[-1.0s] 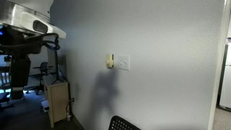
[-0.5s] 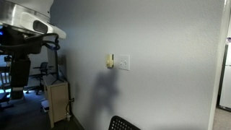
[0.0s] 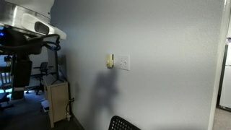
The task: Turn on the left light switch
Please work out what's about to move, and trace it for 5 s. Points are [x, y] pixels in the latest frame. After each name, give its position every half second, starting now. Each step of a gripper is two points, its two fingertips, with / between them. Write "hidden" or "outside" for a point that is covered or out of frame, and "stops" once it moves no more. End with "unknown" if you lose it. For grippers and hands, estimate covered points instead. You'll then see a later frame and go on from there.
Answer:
gripper: [19, 98]/[17, 84] [33, 91]/[23, 83] [62, 80]/[47, 79] [69, 78]/[54, 77] [74, 78]/[59, 77] [96, 76]/[81, 80] [106, 70]/[94, 77] [106, 69]/[94, 77] [108, 67]/[97, 75] [111, 67]/[100, 75] [113, 68]/[103, 75]

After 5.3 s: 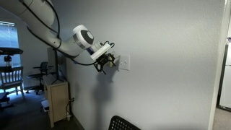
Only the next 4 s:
gripper: [114, 66]/[106, 74] [117, 65]/[110, 73] [121, 67]/[113, 74] [121, 66]/[114, 74] [120, 66]/[114, 74] [120, 66]/[114, 74] [120, 64]/[114, 72] [120, 63]/[114, 71] [120, 62]/[113, 70]

